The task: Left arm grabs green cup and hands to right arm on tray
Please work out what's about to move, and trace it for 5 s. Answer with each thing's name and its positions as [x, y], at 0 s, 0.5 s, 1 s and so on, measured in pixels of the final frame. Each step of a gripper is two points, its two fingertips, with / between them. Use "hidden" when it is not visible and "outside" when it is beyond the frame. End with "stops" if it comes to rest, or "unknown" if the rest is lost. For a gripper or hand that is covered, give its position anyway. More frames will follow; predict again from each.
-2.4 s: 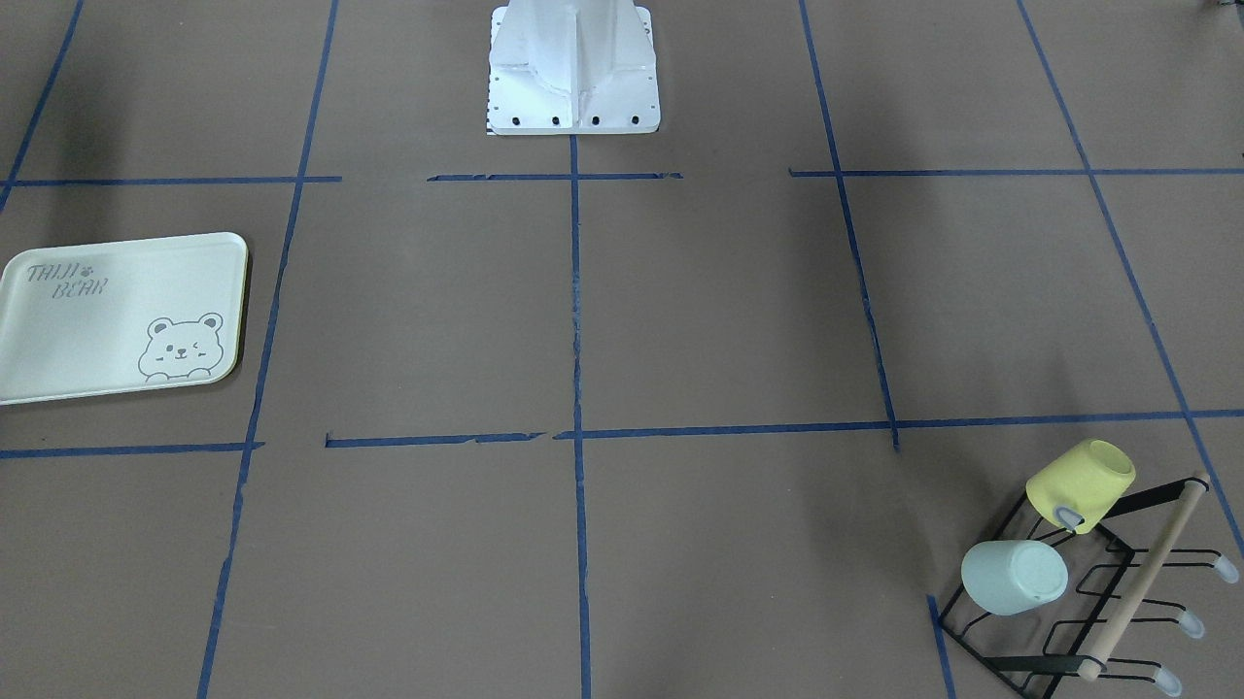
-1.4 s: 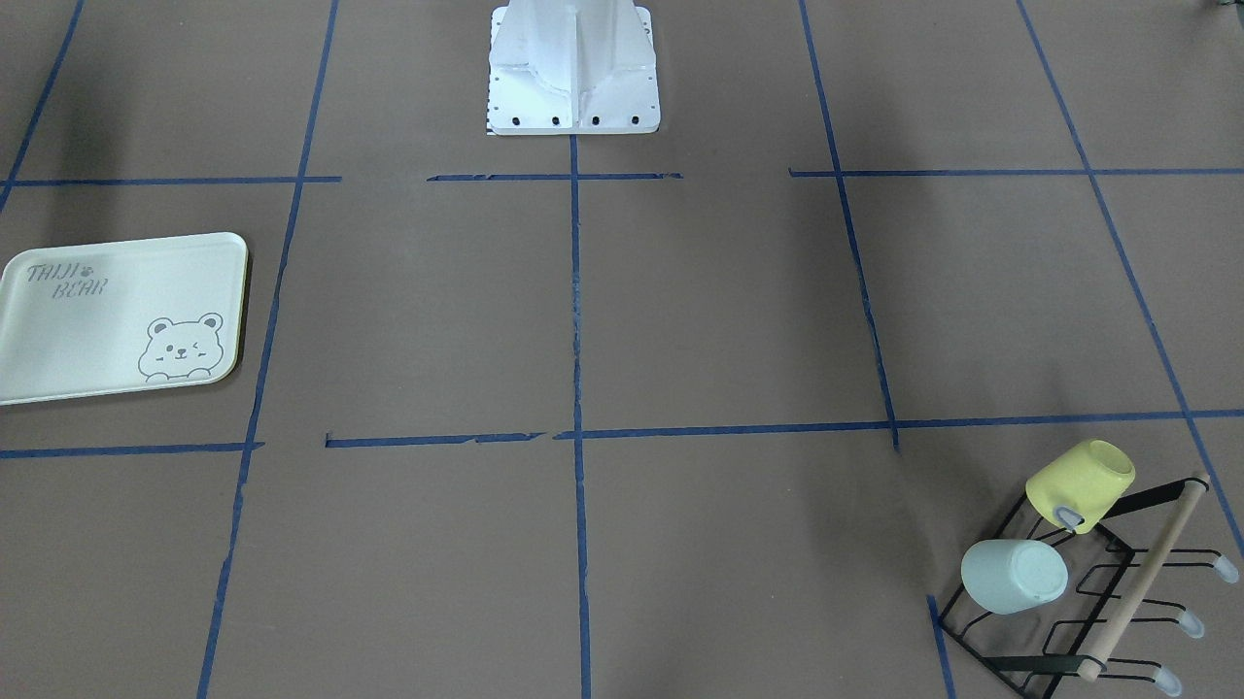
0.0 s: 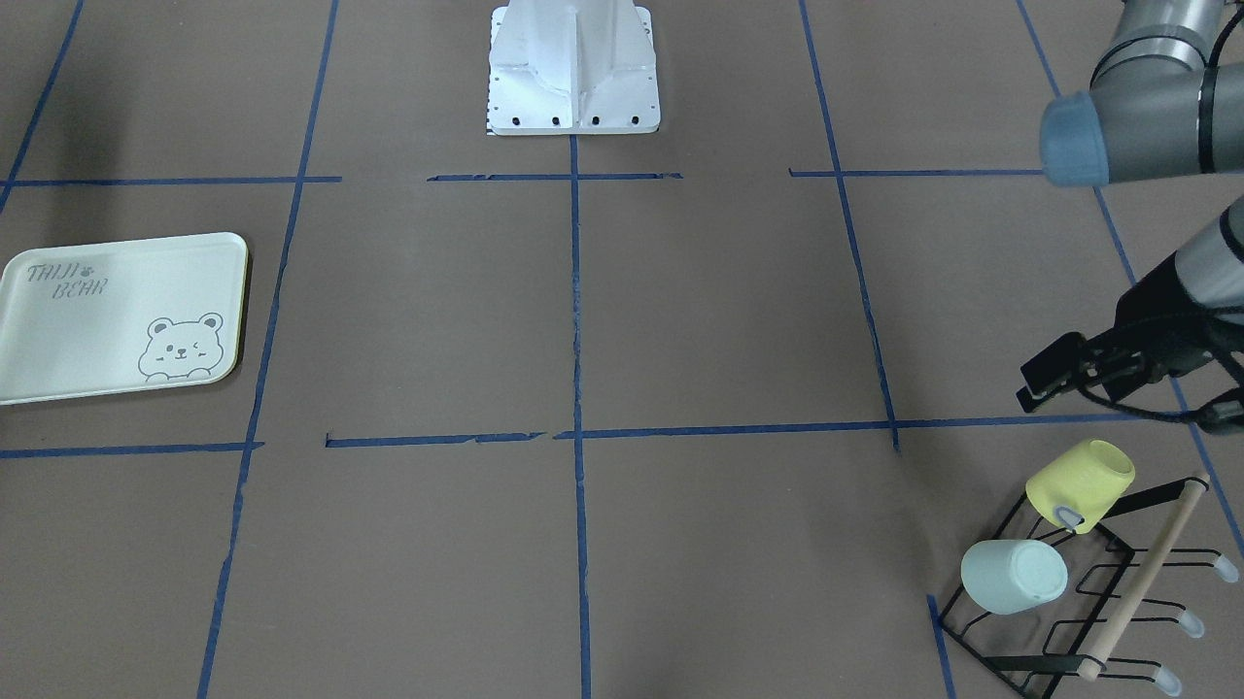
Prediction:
pale green cup: [1013, 575] [1013, 575] [1013, 575] [1012, 577] [1012, 582] [1011, 588] [1011, 593] [1005, 566] [993, 497] [981, 428] [891, 356]
robot's left gripper: [1105, 392]/[1026, 401] [1097, 504]/[1014, 524] [1090, 539]/[1005, 555] [1073, 547]/[993, 561] [1058, 555]/[980, 568] [1044, 556]/[977, 567] [1038, 562]/[983, 570] [1056, 559]/[998, 566] [1082, 487]/[1020, 493] [1054, 414]/[995, 418] [894, 312]/[844, 314]
robot's right gripper: outside outside outside outside outside outside outside outside outside outside [59, 210]/outside

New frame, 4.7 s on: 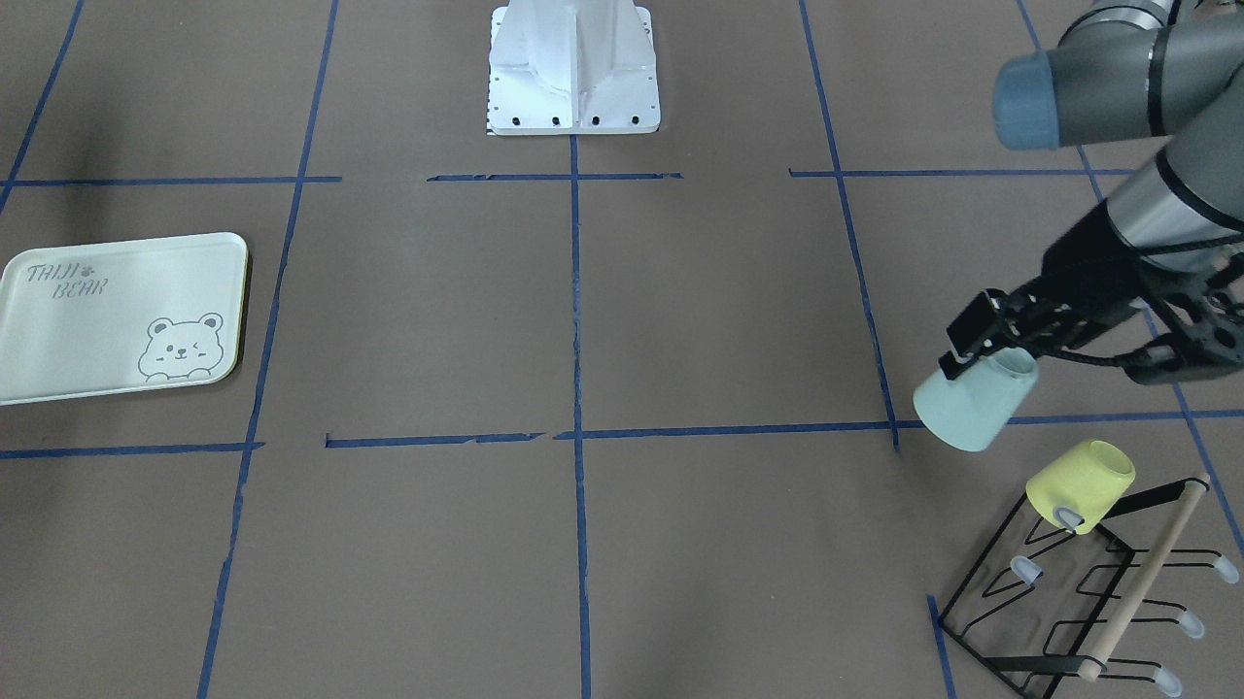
pale green cup: [976, 398] [828, 324] [680, 250] [613, 161] [546, 71] [502, 15] [493, 7] [488, 6] stops
robot's left gripper: [998, 366]/[944, 370] [815, 285]/[768, 281] [700, 231]/[664, 218] [577, 126]/[559, 106] [531, 41]/[521, 15] [512, 5]/outside outside outside outside outside [506, 4]/outside
robot's right gripper: outside [128, 210]/[64, 235] [288, 143]/[246, 182] [338, 42]/[315, 105] outside/[370, 29] outside outside/[439, 2] outside outside outside outside

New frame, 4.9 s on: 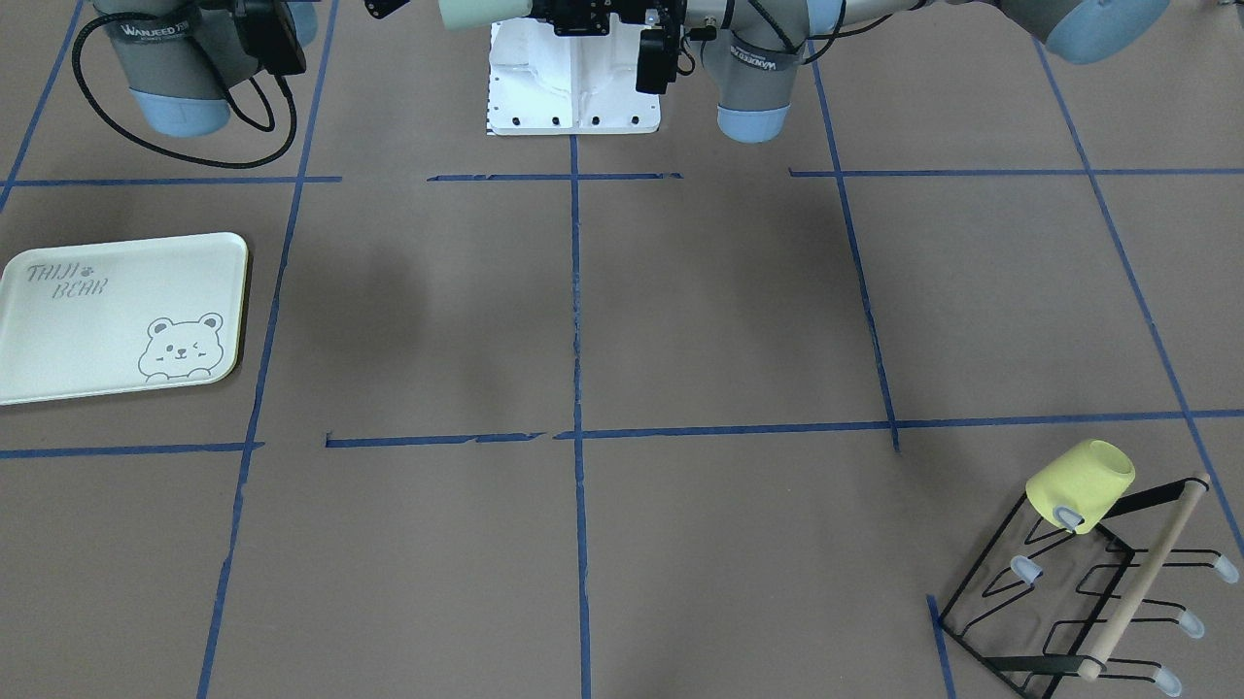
pale green cup: [486, 2] [461, 24] [367, 104] [221, 227] [115, 263] [63, 280] [73, 291] [83, 302] stops
robot's left gripper: [506, 3]/outside [516, 22]/outside [559, 101]/[548, 53] [617, 233]/[583, 214] [700, 307]/[645, 302] [818, 313]/[748, 312] [898, 304]/[824, 302] [906, 302]/[832, 301] [955, 290]/[881, 287] [1113, 262]/[1035, 247] outside/[1230, 200]
robot's right gripper: outside outside [355, 93]/[355, 95] [222, 217]/[221, 218] [116, 256]/[113, 257] [91, 270]/[88, 270] [102, 296]/[99, 296] [109, 298]/[93, 299] [109, 263]/[37, 270] outside outside

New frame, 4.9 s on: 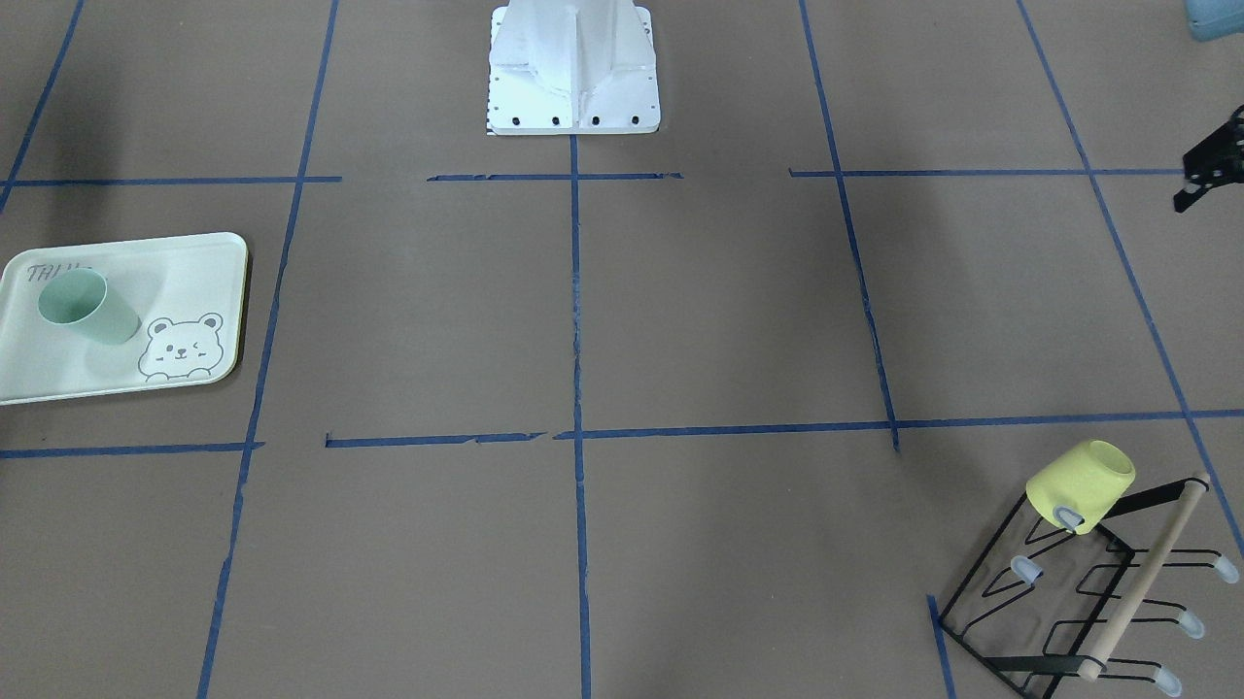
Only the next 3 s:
robot's left gripper: outside/[1178, 210] outside outside outside outside outside outside

